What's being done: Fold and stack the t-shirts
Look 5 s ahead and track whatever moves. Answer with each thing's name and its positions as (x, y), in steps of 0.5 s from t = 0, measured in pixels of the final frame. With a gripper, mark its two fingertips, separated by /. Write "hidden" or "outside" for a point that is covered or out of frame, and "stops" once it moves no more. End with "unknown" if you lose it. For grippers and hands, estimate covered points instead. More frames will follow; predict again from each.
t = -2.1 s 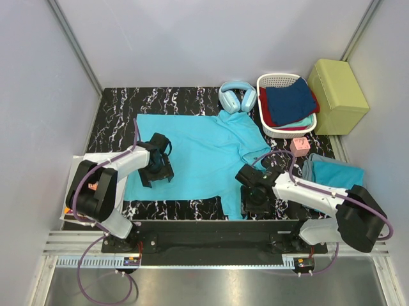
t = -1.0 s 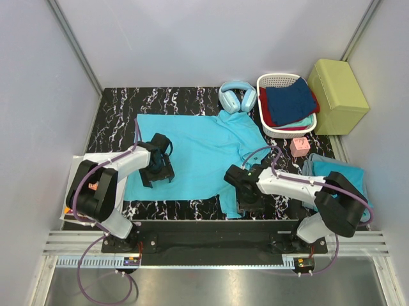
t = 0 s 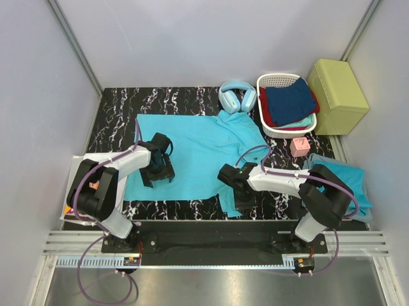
robot's right gripper: (244, 214)/(244, 214) (256, 202)/(256, 202) (254, 189)/(254, 189) (245, 185)/(252, 184) (246, 192)/(254, 191) (245, 198)/(254, 198) (249, 191)/(258, 192) (252, 194)/(255, 194) (253, 195)/(254, 195) (251, 195)/(260, 197) (251, 186)/(258, 188)

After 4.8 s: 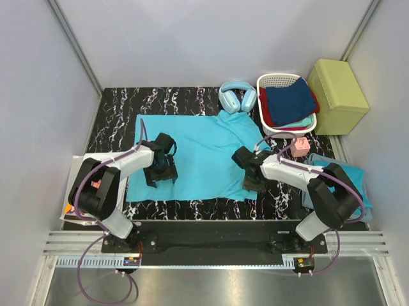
robot's right gripper: (250, 190)/(259, 192) (253, 185)/(254, 186) (252, 187)/(255, 188) (250, 186)/(259, 188) (251, 184)/(257, 186) (248, 184)/(251, 186) stops

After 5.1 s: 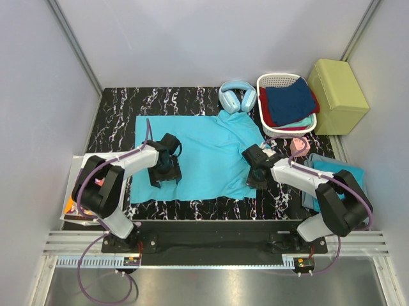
robot's right gripper: (252, 187)/(252, 187) (250, 186)/(253, 187) (250, 186)/(252, 187) (250, 187)/(250, 187) (252, 185)/(252, 185) (251, 185)/(254, 186) (250, 185)/(253, 186) (250, 186)/(253, 187) (250, 186)/(250, 186) (256, 182)/(256, 182) (261, 184)/(261, 184)

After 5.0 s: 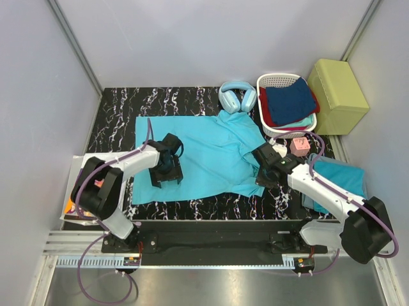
robot's left gripper: (162, 187)/(178, 182) (145, 198)/(161, 191) (139, 205)/(153, 196) (148, 199)/(149, 199) (153, 196)/(153, 196) (145, 189)/(146, 189) (140, 177)/(140, 177) (142, 182)/(142, 182) (144, 188)/(144, 188) (146, 194)/(146, 194) (141, 181)/(141, 181)
robot's right gripper: (261, 184)/(261, 184) (262, 184)/(262, 184) (262, 184)/(262, 184) (262, 184)/(262, 184) (266, 186)/(266, 186) (267, 180)/(267, 180) (269, 160)/(269, 160) (269, 162)/(269, 162) (270, 186)/(270, 186) (270, 188)/(270, 188) (274, 170)/(274, 170)

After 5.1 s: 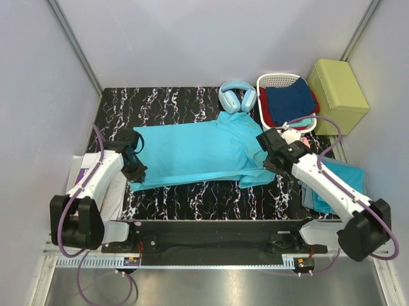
robot's left gripper: (142, 181)/(142, 181) (143, 171)/(143, 170) (144, 167)/(144, 167) (145, 160)/(145, 160) (136, 162)/(152, 153) (144, 168)/(164, 159) (149, 174)/(169, 167) stops
robot's right gripper: (273, 168)/(273, 168) (269, 156)/(269, 156) (264, 153)/(264, 153) (263, 153)/(263, 153) (260, 150)/(270, 154) (236, 160)/(247, 161) (237, 173)/(244, 174) (252, 176)/(252, 176) (270, 177)/(270, 177) (286, 182)/(286, 182) (272, 156)/(292, 166)

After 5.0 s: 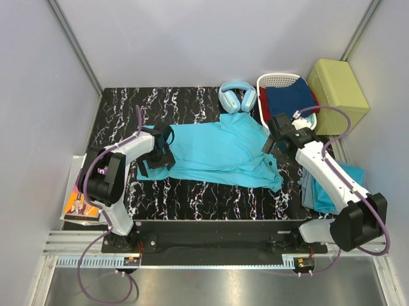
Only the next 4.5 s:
robot's left gripper: (148, 176)/(167, 169) (135, 180)/(155, 171) (134, 188)/(154, 179) (141, 178)/(148, 175) (142, 181)/(150, 177) (147, 182)/(148, 181) (142, 184)/(147, 182) (136, 180)/(148, 175) (140, 173)/(150, 169) (142, 180)/(151, 175)
robot's right gripper: (271, 153)/(291, 164) (246, 157)/(267, 162) (244, 153)/(265, 158) (245, 154)/(266, 158) (246, 155)/(266, 159) stops

